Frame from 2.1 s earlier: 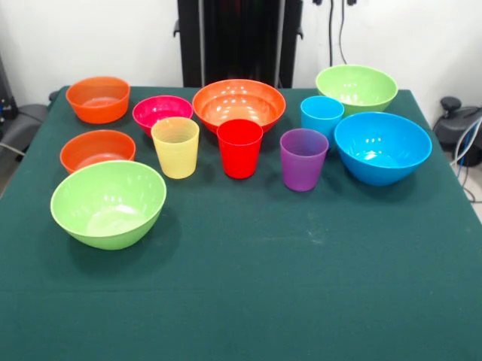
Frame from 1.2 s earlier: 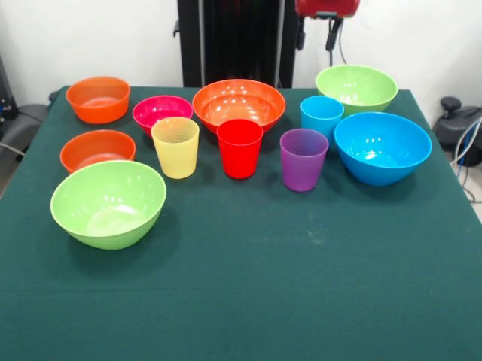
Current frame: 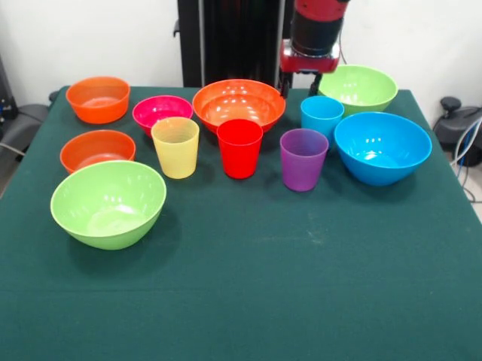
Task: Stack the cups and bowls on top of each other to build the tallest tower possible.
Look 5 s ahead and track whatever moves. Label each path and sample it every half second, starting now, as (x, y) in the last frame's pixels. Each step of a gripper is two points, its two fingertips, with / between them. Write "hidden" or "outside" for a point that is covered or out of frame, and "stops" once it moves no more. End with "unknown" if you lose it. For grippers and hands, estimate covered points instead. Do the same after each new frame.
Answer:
large orange bowl: (239, 108) (251, 98) (255, 96) (256, 95) (247, 96) (234, 99) stops
gripper: (309, 99)/(288, 98) (315, 110)/(295, 110) (315, 114)/(295, 114) (317, 114)/(297, 114) (315, 114)/(295, 113) (306, 107)/(286, 105) (308, 100)/(287, 98) (305, 93)/(281, 91) (314, 84)/(290, 83) (326, 80)/(302, 81) (328, 79)/(304, 80)

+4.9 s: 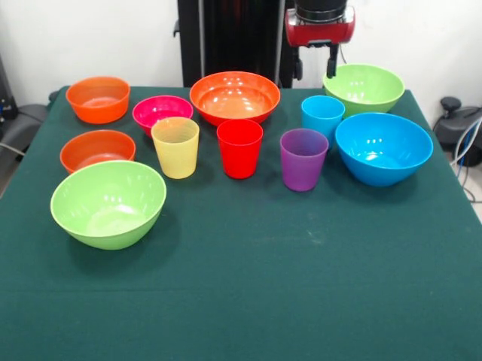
blue cup: (322, 122) (322, 122) (322, 122) (322, 122) (322, 122) (322, 121) (323, 118) (325, 111) (316, 106) (312, 89) (323, 65)
gripper: (328, 79)/(304, 80) (320, 77)/(297, 78) (314, 82)/(290, 82) (310, 96)/(285, 96) (315, 104)/(291, 105) (322, 113)/(299, 113) (315, 110)/(308, 110) (306, 109)/(306, 109) (295, 102)/(295, 102) (295, 80)/(295, 80) (309, 52)/(309, 52)

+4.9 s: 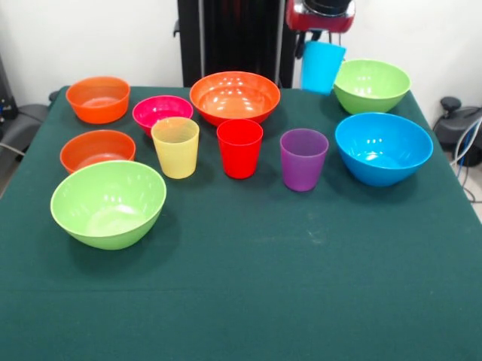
blue cup: (322, 67) (330, 59) (332, 82) (335, 80) (351, 50) (370, 51) (377, 73) (371, 83) (366, 83) (366, 89) (370, 94)
gripper: (302, 65)/(302, 65) (313, 49)/(313, 49) (314, 73)/(314, 73) (315, 76)/(315, 76) (328, 33)/(328, 33) (353, 37)/(353, 37) (359, 63)/(359, 63) (354, 75)/(354, 75) (347, 70)/(347, 70) (349, 79)/(349, 79) (351, 84)/(351, 84)

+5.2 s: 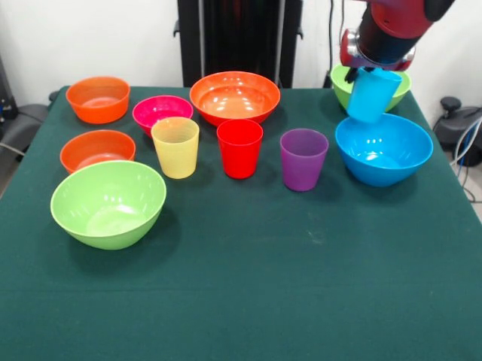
blue cup: (373, 95) (386, 93) (392, 92) (394, 95) (397, 104) (402, 110) (395, 122) (380, 142) (378, 146) (381, 147) (382, 147)
gripper: (355, 85)/(355, 85) (368, 84)/(368, 84) (375, 83)/(375, 83) (376, 86)/(376, 86) (378, 95)/(378, 95) (382, 101)/(382, 101) (396, 104)/(373, 102) (396, 105)/(371, 103) stops

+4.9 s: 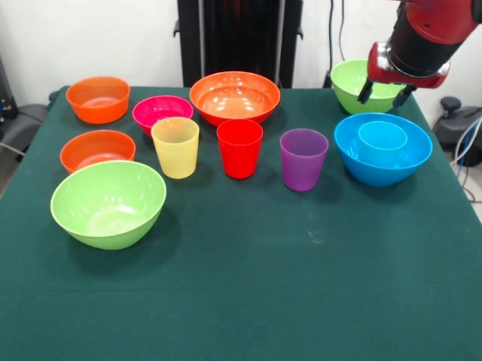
gripper: (394, 108)/(369, 105) (393, 108)/(368, 105) (390, 95)/(364, 92) (355, 62)/(328, 58) (294, 48)/(269, 43) (247, 48)/(223, 44) (220, 51)/(197, 49) (212, 53)/(189, 54) (206, 57)/(185, 60) (213, 60)/(193, 65) (212, 67)/(193, 73)

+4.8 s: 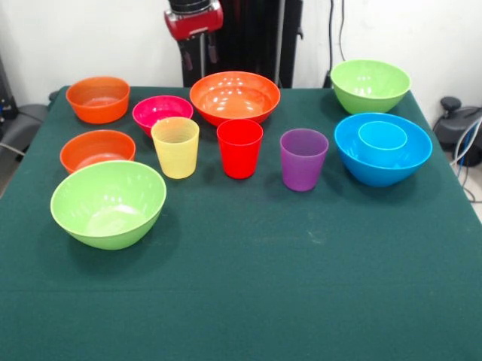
small pink bowl: (163, 117) (163, 117) (163, 117) (163, 117) (159, 105) (164, 97) (164, 96) (164, 97) (152, 104) (149, 116) (147, 119)
gripper: (214, 62)/(195, 68) (207, 75)/(188, 81) (195, 82)/(176, 87) (184, 89)/(164, 93) (191, 101)/(172, 106) (193, 103)/(175, 109) (193, 103)/(175, 109) (193, 103)/(175, 109) (184, 99)/(165, 104) (175, 95)/(154, 98) (175, 98)/(153, 101)

